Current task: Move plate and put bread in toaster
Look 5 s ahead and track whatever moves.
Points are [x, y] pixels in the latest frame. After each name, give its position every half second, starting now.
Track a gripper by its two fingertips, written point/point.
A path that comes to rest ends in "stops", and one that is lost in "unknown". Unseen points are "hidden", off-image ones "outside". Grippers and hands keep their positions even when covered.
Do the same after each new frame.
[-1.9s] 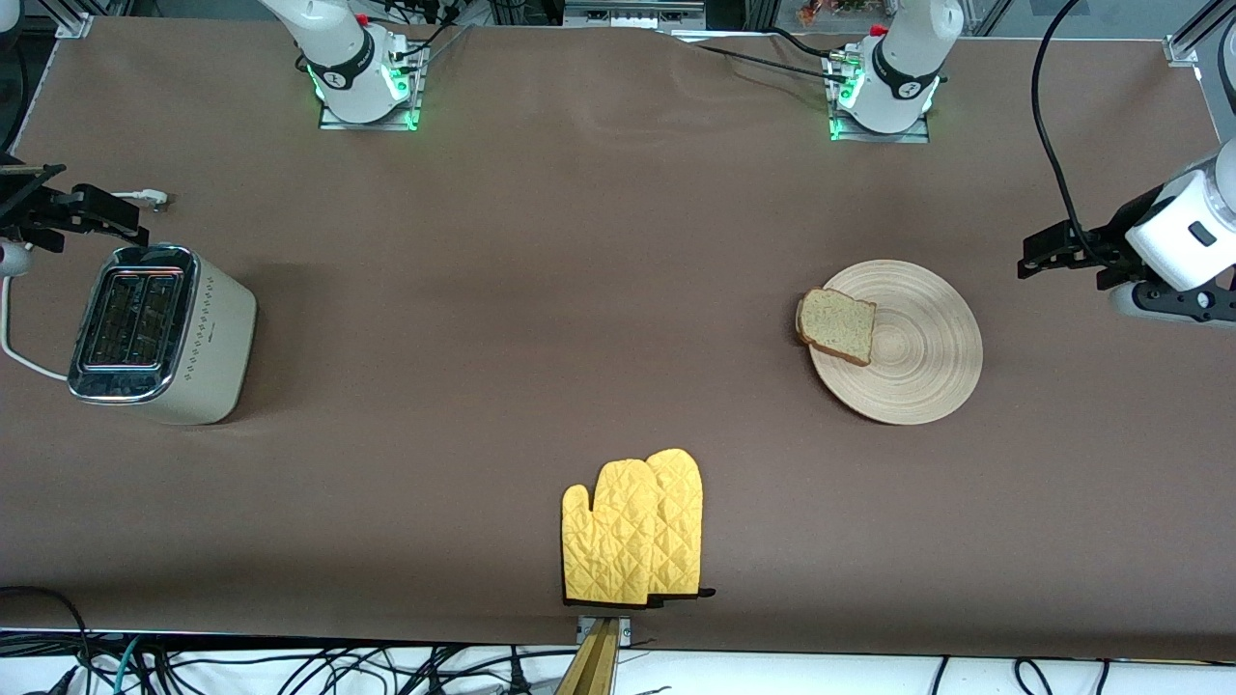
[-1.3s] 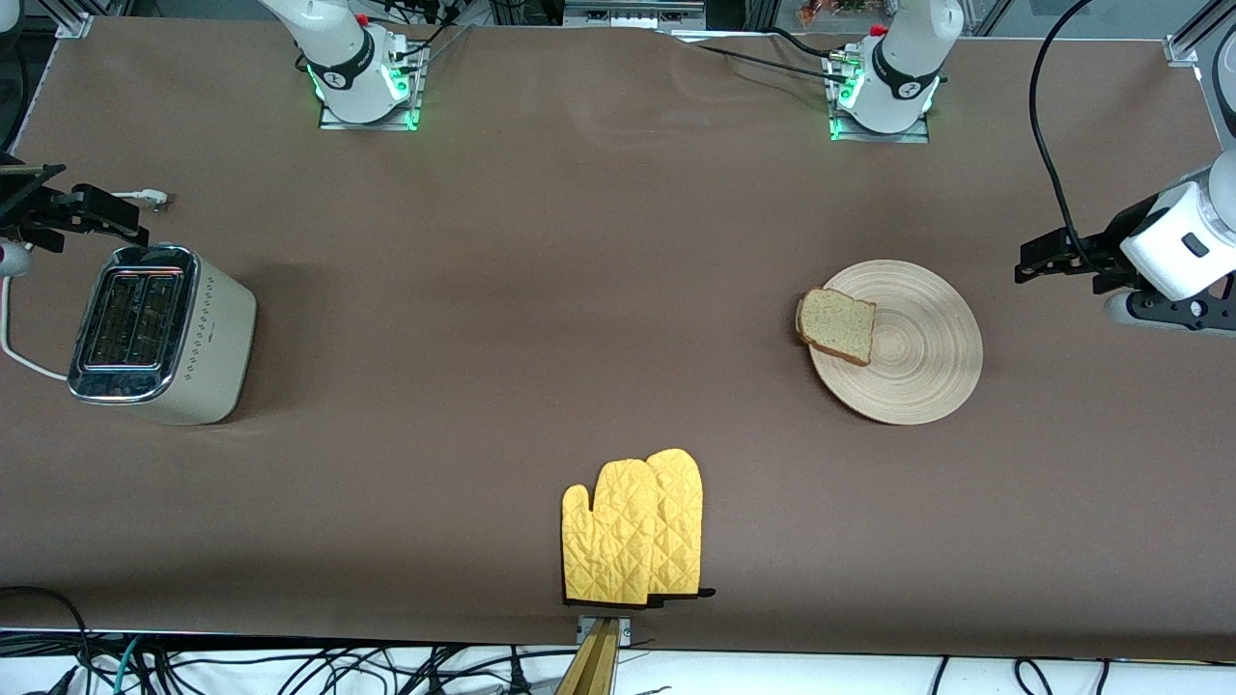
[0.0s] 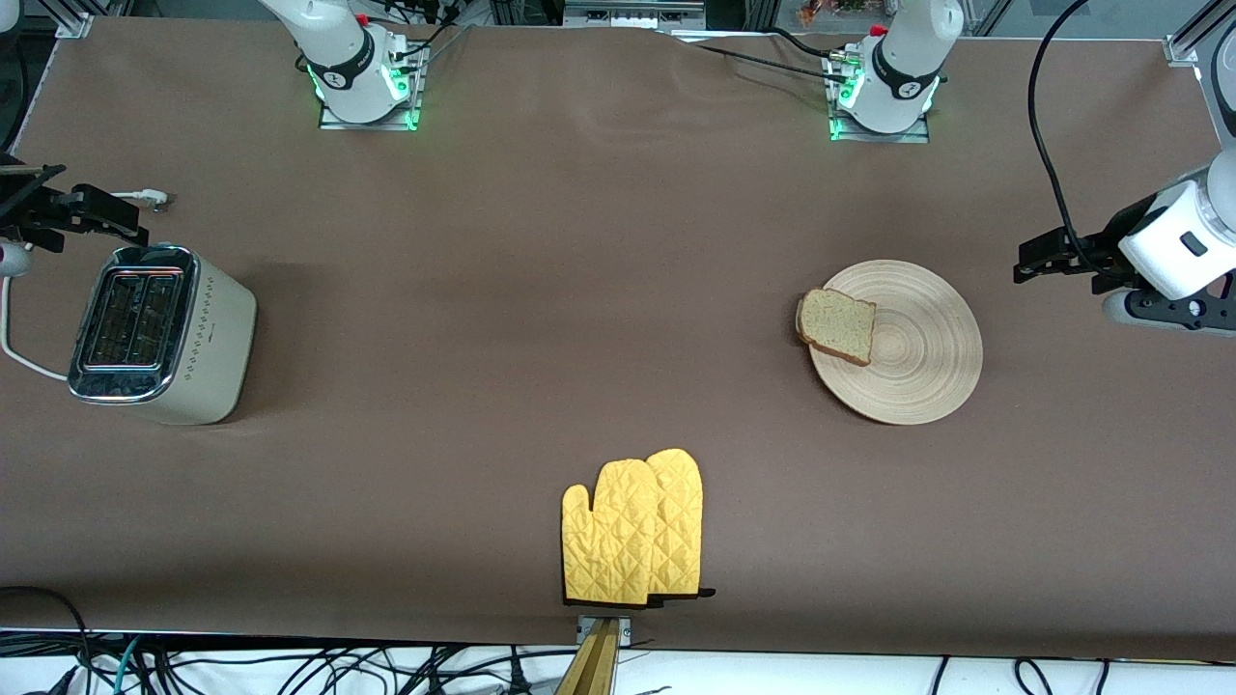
round wooden plate: [894, 342] [894, 342] [894, 342] [894, 342] [894, 342] [894, 342] [894, 342] [894, 342] [893, 341] [862, 336] [800, 333]
slice of bread: [836, 324] [836, 324] [836, 324] [836, 324] [836, 324] [836, 324] [836, 324] [836, 324] [834, 325] [804, 318] [744, 311]
robot's left gripper: [1018, 275]/[1090, 284] [1009, 273]/[1080, 284] [1005, 273]/[1077, 284] [996, 271]/[1067, 284] [1009, 301]/[1062, 312] [1024, 324]/[1052, 341] [1003, 345]/[1019, 365] [984, 347]/[993, 368] [960, 345]/[963, 352] [945, 342]/[945, 343] [851, 350]/[851, 352]

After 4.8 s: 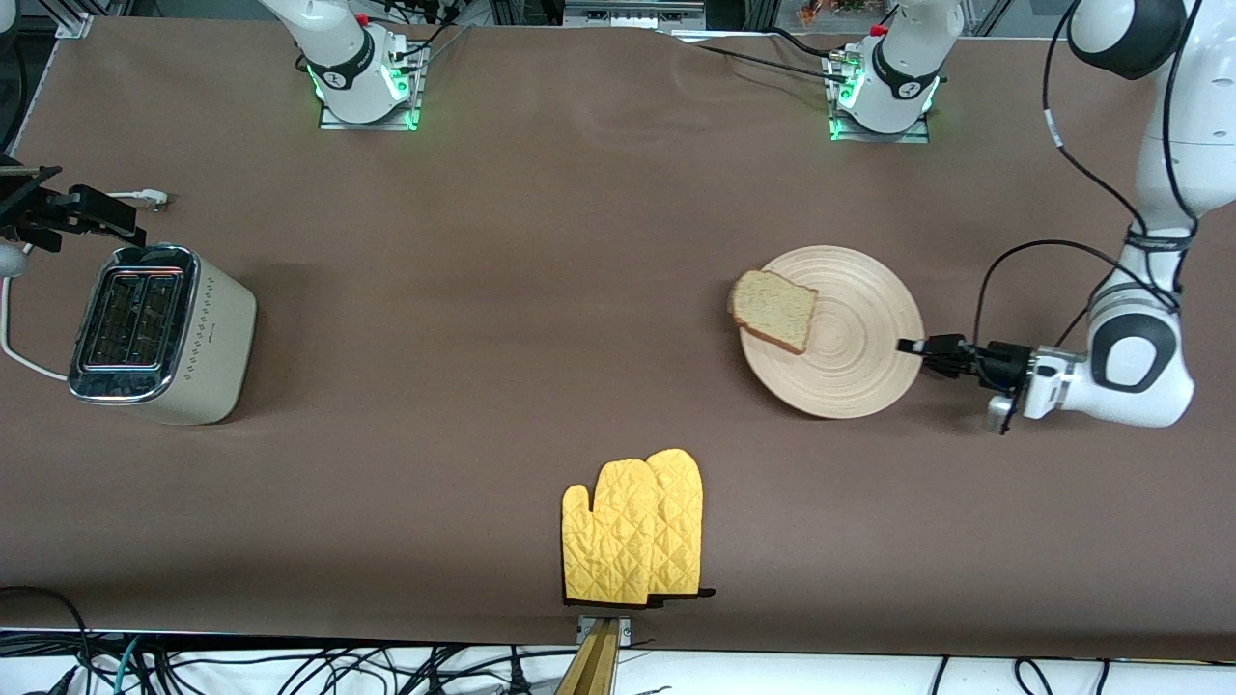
round wooden plate: [830, 332] [765, 335] [699, 338] [645, 340] stops
slice of bread: [774, 309] [710, 314] [646, 318] [593, 322] stops
robot's left gripper: [900, 344]/[900, 346] [788, 354]/[788, 355] [719, 349]/[721, 351] [710, 347]/[716, 355] [766, 342]/[782, 366] [826, 334]/[857, 359] [887, 296]/[948, 320] [964, 319]/[1040, 334] [980, 283]/[1054, 291] [978, 263]/[1051, 274] [980, 264]/[1054, 276]
robot's right gripper: [61, 244]/[139, 240] [61, 245]/[138, 241] [61, 245]/[138, 242] [62, 245]/[139, 242] [63, 246]/[139, 243] [68, 250]/[144, 247] [79, 257]/[155, 253] [112, 260]/[182, 252] [245, 273]/[306, 265] [336, 315]/[385, 311] [417, 316]/[465, 320]

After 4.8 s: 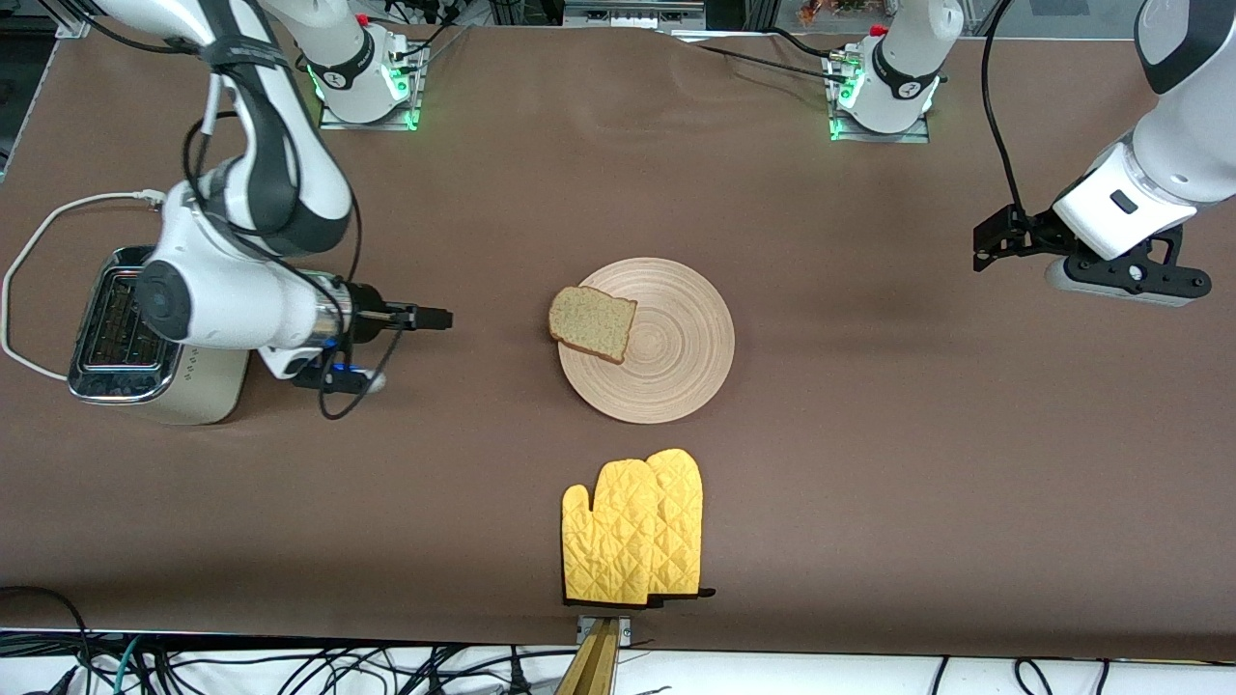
slice of bread: [593, 322] [593, 322] [593, 322] [593, 322] [595, 322] [598, 323] [580, 322] [476, 310] [371, 298] [260, 286] [144, 275]
robot's right gripper: [398, 316]/[447, 320] [450, 316]/[495, 324] [515, 304]/[559, 314] [529, 306]/[571, 318] [541, 306]/[576, 316] [563, 307]/[570, 309] [562, 307]/[566, 308] [472, 306]/[476, 307] [344, 286]/[349, 286] [175, 255]/[181, 256] [50, 237]/[56, 238]

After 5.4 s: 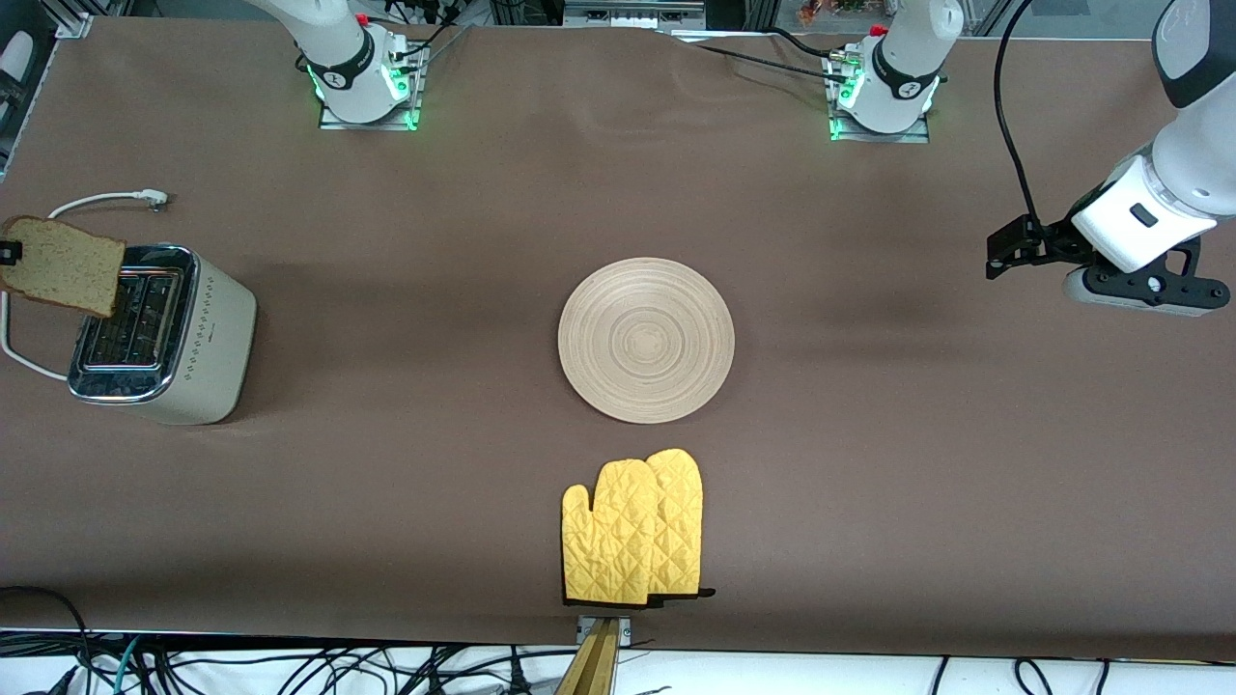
slice of bread: [62, 266] [63, 281] [65, 296] [69, 311] [82, 322] [87, 326] [93, 325] [100, 325] stops
robot's right gripper: [10, 248]/[17, 249] [4, 272]/[11, 273] outside/[2, 285] [18, 297]/[24, 297] [42, 317]/[48, 318] [51, 320]/[58, 321] [54, 318]/[65, 319] [24, 317]/[87, 323] [22, 320]/[96, 326] [59, 310]/[132, 311] [87, 304]/[157, 292]

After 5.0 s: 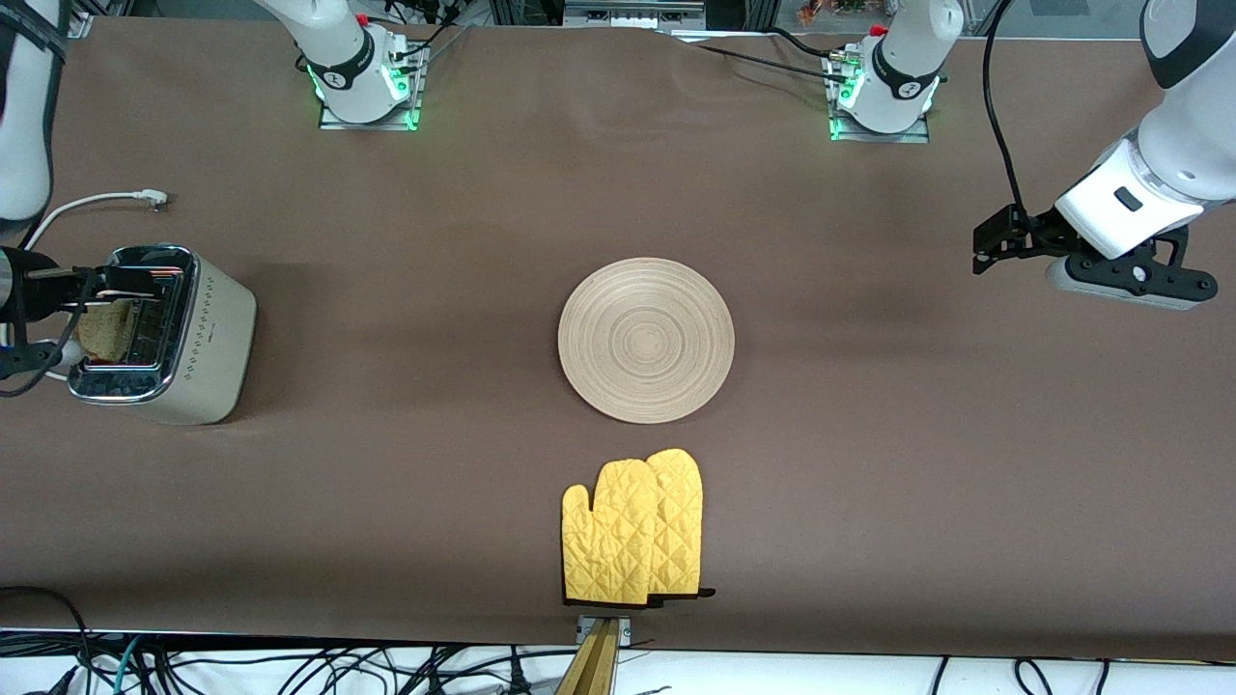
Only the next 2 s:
robot's right gripper: [87, 304]/[157, 293] [115, 303]/[184, 290] [42, 272]/[125, 260] [67, 245]/[145, 242] [72, 245]/[148, 243]

